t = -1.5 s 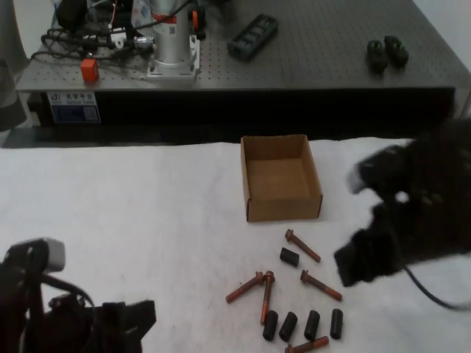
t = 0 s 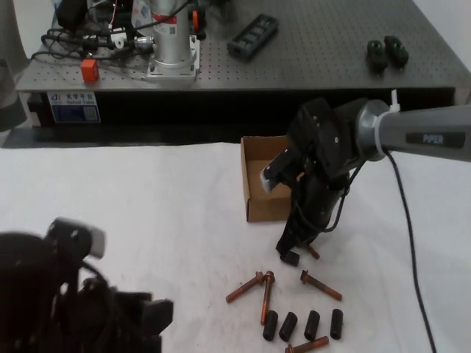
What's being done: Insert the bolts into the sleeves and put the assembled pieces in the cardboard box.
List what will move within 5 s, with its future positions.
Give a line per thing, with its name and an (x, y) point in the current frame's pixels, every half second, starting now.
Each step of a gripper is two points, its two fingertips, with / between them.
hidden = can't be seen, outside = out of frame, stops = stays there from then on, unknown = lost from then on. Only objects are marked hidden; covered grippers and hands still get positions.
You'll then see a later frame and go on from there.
copper-colored bolt: (302, 243) (329, 257) (355, 270) (374, 274) (363, 241) (337, 173) (319, 145) (318, 149) (313, 157) (306, 159) (298, 161)
black sleeve: (288, 326) (288, 326) (287, 326) (287, 324) (286, 313) (290, 235) (308, 204) (306, 202) (307, 197) (302, 180) (298, 163)
left gripper: (168, 307)/(172, 312) (208, 315)/(216, 321) (248, 322)/(261, 330) (280, 326)/(295, 335) (280, 313)/(292, 319) (285, 235)/(296, 241) (305, 204)/(315, 211) (303, 202)/(312, 209) (303, 197)/(312, 203) (298, 179)/(308, 184) (292, 161)/(303, 165)
right gripper: (298, 246)/(306, 239) (324, 254)/(332, 249) (350, 263)/(357, 259) (368, 264)/(375, 261) (356, 233)/(362, 230) (332, 163)/(337, 158) (315, 133)/(320, 128) (313, 137)/(319, 132) (325, 150)/(330, 144) (361, 163)/(367, 155) (398, 175)/(403, 166)

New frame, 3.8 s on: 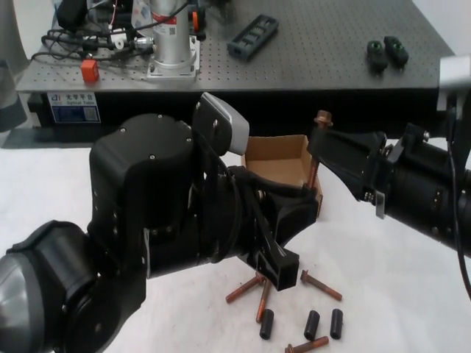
copper-colored bolt: (316, 157) (309, 158) (301, 160) (296, 164) (299, 175) (302, 187) hidden hidden (302, 187) hidden hidden
black sleeve: (308, 204) (304, 187) (299, 170) (296, 159) (299, 172) (302, 186) hidden hidden (302, 186) hidden hidden
copper-colored bolt: (321, 285) (321, 285) (321, 285) (321, 285) (321, 285) (321, 285) (321, 285) (333, 269) (395, 224) (445, 278) (446, 277)
left gripper: (305, 204)/(314, 211) (300, 186)/(310, 192) (294, 168)/(305, 173) (283, 154)/(295, 158) (247, 153)/(264, 159) (212, 153)/(234, 160) (167, 209)/(191, 216) (201, 233)/(220, 237) (264, 259)/(284, 272) (326, 308)/(344, 318) (326, 323)/(344, 333)
right gripper: (310, 145)/(316, 140) (347, 157)/(352, 150) (383, 170)/(389, 161) (404, 187)/(411, 178) (360, 223)/(373, 216) (316, 258)/(336, 255) (311, 294)/(325, 286) (327, 271)/(335, 265) (387, 217)/(394, 212) (439, 267)/(447, 262) (440, 265)/(447, 261)

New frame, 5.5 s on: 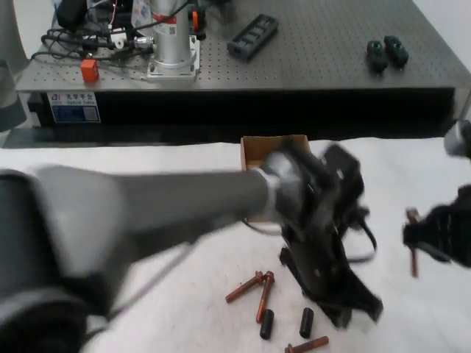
copper-colored bolt: (413, 243) (358, 135) (351, 145) (345, 158) (334, 168) (304, 160) (298, 170) (292, 181) (289, 185) hidden hidden
black sleeve: (339, 315) (336, 229) (332, 209) (333, 203) (326, 198) (304, 158) (298, 169) (292, 180) (290, 185) hidden hidden
left gripper: (334, 317)/(344, 322) (334, 231)/(344, 239) (330, 211)/(340, 220) (331, 206)/(341, 214) (323, 199)/(334, 208) (296, 156)/(309, 162) (285, 162)/(300, 168) (273, 167)/(292, 175) (211, 161)/(233, 170) (148, 202)/(171, 213) (142, 236)/(163, 248)
right gripper: (405, 237)/(411, 232) (353, 130)/(359, 125) (345, 139)/(351, 133) (338, 151)/(345, 145) (341, 160)/(348, 154) (371, 153)/(379, 142) (373, 188)/(380, 177) (375, 223)/(382, 212) (334, 239)/(347, 234) (293, 260)/(310, 254) (289, 269)/(301, 261)

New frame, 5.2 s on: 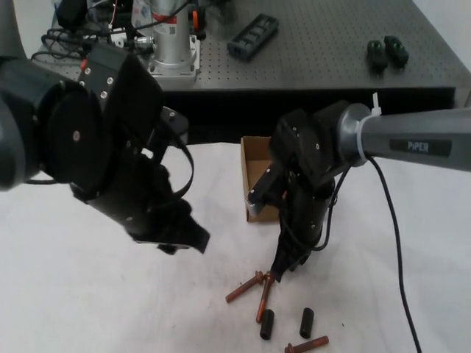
copper-colored bolt: (245, 288) (245, 288) (246, 281) (248, 273) (264, 209) (278, 173) (281, 176) (286, 159) (295, 131) hidden hidden
black sleeve: (294, 258) (335, 232) (343, 252) (351, 273) (312, 280) (281, 248) (279, 214) (285, 176) (295, 127) hidden hidden
left gripper: (150, 238)/(169, 250) (230, 259)/(247, 265) (237, 263)/(249, 269) (243, 267)/(252, 273) (264, 200)/(270, 205) (280, 158)/(285, 163) (283, 160)/(288, 166) (274, 182)/(284, 190) (258, 216)/(277, 230) (257, 270)/(274, 281) (257, 294)/(271, 302)
right gripper: (291, 266)/(301, 260) (330, 238)/(340, 232) (338, 258)/(346, 250) (346, 279)/(352, 269) (306, 288)/(311, 280) (273, 257)/(278, 250) (271, 223)/(276, 217) (277, 185)/(284, 179) (286, 135)/(297, 129) (279, 157)/(294, 153) (283, 136)/(302, 133)

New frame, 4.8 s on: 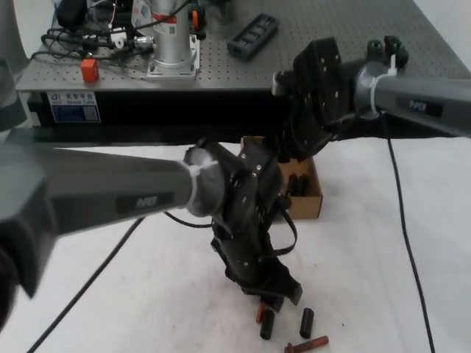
copper-colored bolt: (265, 296) (260, 292) (192, 208) (183, 228) (178, 240) (197, 242) (239, 175) (267, 161) (272, 176) (273, 175) (298, 129)
black sleeve: (307, 323) (307, 323) (307, 323) (307, 324) (306, 325) (292, 303) (308, 263) (280, 287) (272, 251) (272, 234) (292, 179)
left gripper: (258, 296)/(276, 306) (255, 291)/(263, 295) (186, 205)/(194, 210) (180, 219)/(187, 223) (177, 227)/(184, 232) (196, 225)/(204, 230) (241, 159)/(247, 164) (270, 145)/(276, 150) (275, 161)/(281, 166) (275, 160)/(281, 165) (278, 167)/(285, 173)
right gripper: (280, 159)/(298, 155) (287, 102)/(307, 100) (295, 260)/(313, 256) (295, 304)/(316, 301) (297, 332)/(313, 331) (286, 311)/(298, 310) (301, 273)/(309, 267) (274, 303)/(279, 294) (264, 267)/(270, 258) (263, 250)/(269, 241) (282, 193)/(290, 185)

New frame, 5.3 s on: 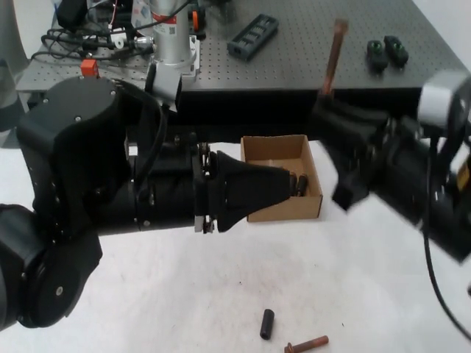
copper-colored bolt: (333, 63) (292, 99) (274, 155) (273, 184) (273, 184) hidden hidden (273, 184) stops
black sleeve: (323, 112) (292, 96) (274, 153) (272, 181) (272, 181) hidden hidden (272, 181) stops
copper-colored bolt: (306, 346) (306, 346) (306, 346) (306, 346) (306, 346) (306, 346) (306, 346) (304, 343) (291, 328) (278, 313) (289, 229)
black sleeve: (267, 324) (267, 324) (267, 324) (267, 324) (265, 323) (258, 319) (228, 295) (176, 250) (182, 252) (188, 253) (233, 249)
left gripper: (282, 179)/(289, 186) (263, 209)/(275, 221) (243, 247)/(259, 260) (246, 286)/(263, 298) (257, 314)/(274, 322) (249, 320)/(262, 327) (221, 297)/(233, 303) (172, 249)/(184, 258) (179, 253)/(191, 262) (186, 256)/(197, 265) (233, 257)/(243, 265)
right gripper: (312, 124)/(323, 115) (285, 101)/(297, 96) (267, 159)/(281, 156) (268, 163)/(286, 162) (280, 116)/(300, 116) (304, 119)/(323, 120) (317, 217)/(331, 212) (305, 348)/(308, 332) (290, 331)/(295, 320) (275, 314)/(282, 307) (280, 223)/(286, 217)

